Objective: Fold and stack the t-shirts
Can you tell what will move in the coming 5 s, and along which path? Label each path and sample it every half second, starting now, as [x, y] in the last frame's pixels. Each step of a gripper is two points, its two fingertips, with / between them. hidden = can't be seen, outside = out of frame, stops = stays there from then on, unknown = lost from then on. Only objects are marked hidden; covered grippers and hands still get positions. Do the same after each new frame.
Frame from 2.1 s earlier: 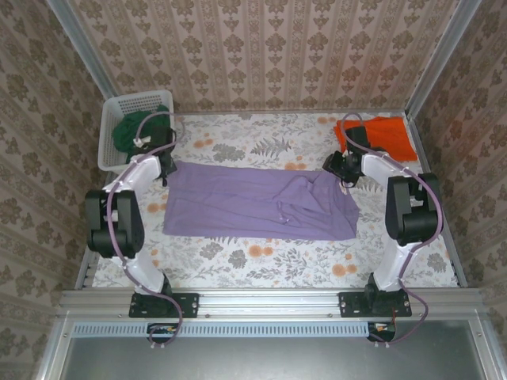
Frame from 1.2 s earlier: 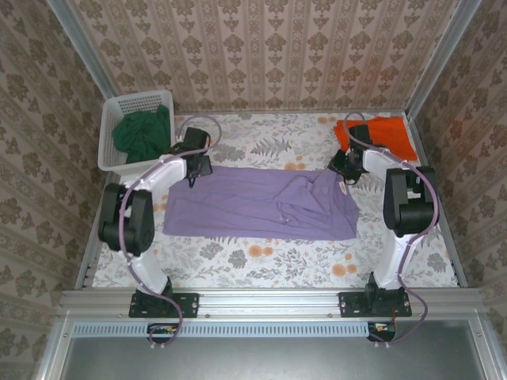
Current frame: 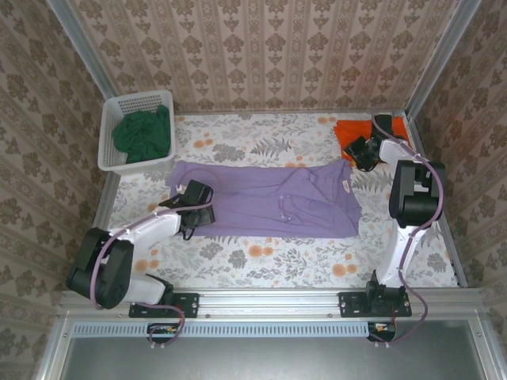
purple t-shirt: [263, 201] [263, 201] [268, 206] [274, 211] [280, 217] stops
robot's left gripper: [186, 218]/[206, 214] [200, 206]/[218, 204] [203, 216]/[220, 214] [210, 223]/[227, 223] [208, 223]/[228, 220] [185, 170]/[201, 164] [185, 177]/[196, 174] [190, 175]/[192, 174] [186, 178]/[186, 178] [180, 179]/[186, 177] [186, 179]/[194, 177]
robot's right gripper: [346, 153]/[352, 161] [346, 188]/[351, 194] [338, 220]/[340, 222] [353, 236]/[354, 239] [367, 239]/[369, 245] [362, 186]/[372, 201] [350, 173]/[362, 184] [347, 175]/[359, 185] [354, 179]/[354, 180] stops

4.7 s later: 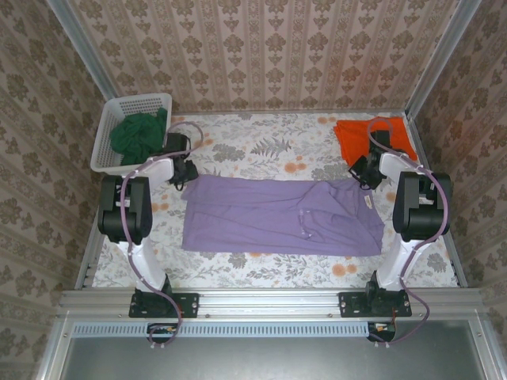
robot's left gripper: [182, 178]/[191, 175] [188, 179]/[196, 176] [192, 177]/[192, 177] [188, 177]/[196, 174] [195, 177]/[198, 176] [184, 180]/[186, 179] [174, 170]/[189, 167] [216, 176]/[230, 175] [217, 190]/[231, 189] stops
robot's right gripper: [358, 179]/[358, 179] [357, 178]/[357, 179] [357, 178]/[358, 179] [357, 178]/[358, 179] [357, 178]/[357, 179] [360, 179]/[360, 179] [357, 173]/[364, 180] [338, 171]/[349, 180] [320, 174]/[333, 178] [329, 181]/[330, 181] [328, 185]/[329, 185]

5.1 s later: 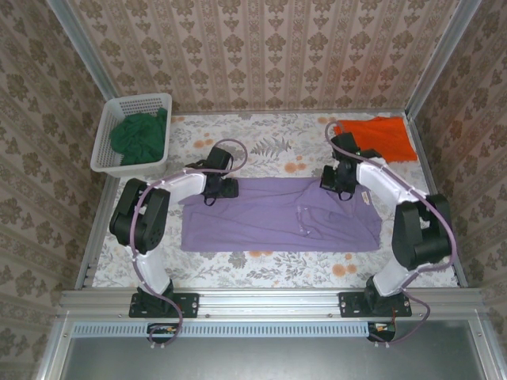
robot's left gripper: [217, 192]/[232, 192] [215, 192]/[232, 191] [214, 191]/[232, 190] [273, 199]/[285, 200] [290, 217]/[301, 218] [291, 223]/[300, 224] [301, 217]/[301, 217] [301, 221]/[301, 221] [298, 217]/[299, 217] [301, 219]/[303, 219] [254, 184]/[267, 182]
robot's right gripper: [328, 188]/[329, 188] [321, 226]/[323, 226] [322, 217]/[333, 223] [347, 222]/[359, 231] [342, 218]/[349, 224] [344, 222]/[344, 223] [345, 219]/[345, 220] [340, 227]/[341, 227] [348, 228]/[348, 228] [356, 215]/[356, 216] [365, 210]/[372, 221]

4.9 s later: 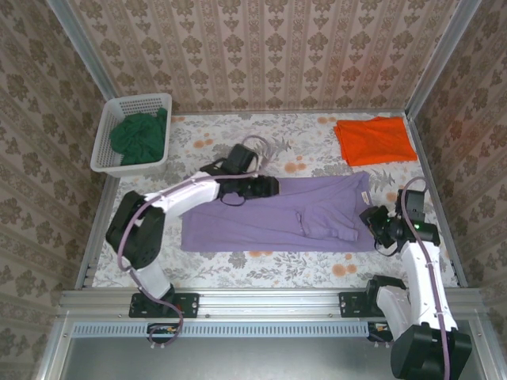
purple t-shirt: [280, 215] [280, 215] [258, 210] [239, 205] [238, 200] [255, 201] [261, 204] [255, 199] [252, 194] stops
robot's left gripper: [264, 194]/[277, 192] [239, 202]/[252, 202] [222, 219]/[237, 222] [210, 222]/[226, 223] [225, 232]/[239, 234] [265, 238]/[279, 242] [288, 232]/[307, 239] [229, 206]/[249, 202] [214, 205]/[234, 199] [212, 198]/[231, 190] [249, 152]/[264, 149]
robot's right gripper: [363, 218]/[370, 229] [343, 194]/[349, 199] [312, 180]/[319, 184] [267, 150]/[275, 154] [260, 129]/[273, 135] [329, 136]/[341, 146] [308, 162]/[321, 170] [284, 142]/[296, 149] [267, 128]/[281, 137] [303, 153]/[320, 162] [301, 234]/[315, 240]

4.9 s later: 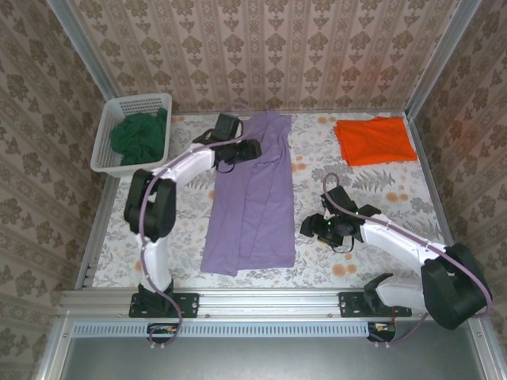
robot's left gripper: [242, 157]/[257, 153] [261, 153]/[274, 151] [253, 148]/[265, 145] [247, 144]/[260, 140] [237, 145]/[258, 138] [219, 200]/[235, 199] [203, 251]/[218, 251] [203, 265]/[213, 263] [205, 264]/[208, 263] [214, 263]/[214, 263] [219, 264]/[219, 264]
robot's right gripper: [303, 232]/[318, 239] [290, 245]/[304, 249] [288, 250]/[294, 251] [292, 253]/[293, 253] [295, 256]/[310, 258] [292, 256]/[305, 258] [290, 256]/[301, 258] [288, 251]/[298, 253] [292, 254]/[295, 254] [294, 255]/[295, 255] [300, 262]/[300, 262]

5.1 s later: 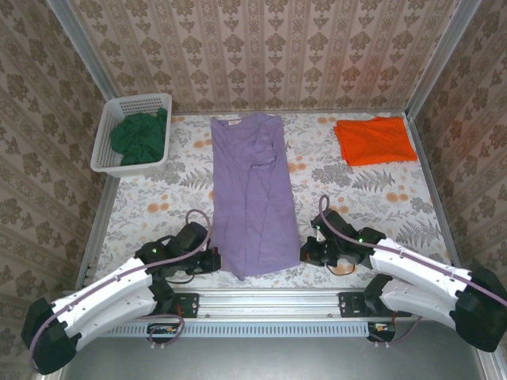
purple t-shirt: [253, 196] [252, 185] [251, 174] [250, 164] [250, 164] [251, 165] [253, 177] [257, 196] [262, 201] [266, 204] [266, 204]
robot's left gripper: [219, 263]/[219, 263] [216, 209]/[216, 209] [216, 176]/[216, 176] [212, 166]/[214, 164] [201, 161]/[212, 153] [237, 196]/[242, 194] [231, 220]/[237, 219] [211, 234]/[222, 231] [224, 245]/[234, 243] [227, 261]/[235, 259] [229, 261]/[232, 260]
robot's right gripper: [300, 258]/[301, 258] [288, 206]/[288, 206] [286, 167]/[286, 167] [287, 166]/[287, 166] [293, 174]/[302, 182] [269, 194]/[274, 197] [278, 219]/[284, 222] [292, 242]/[303, 247] [316, 240]/[330, 246] [312, 251]/[323, 255] [315, 254]/[318, 255]

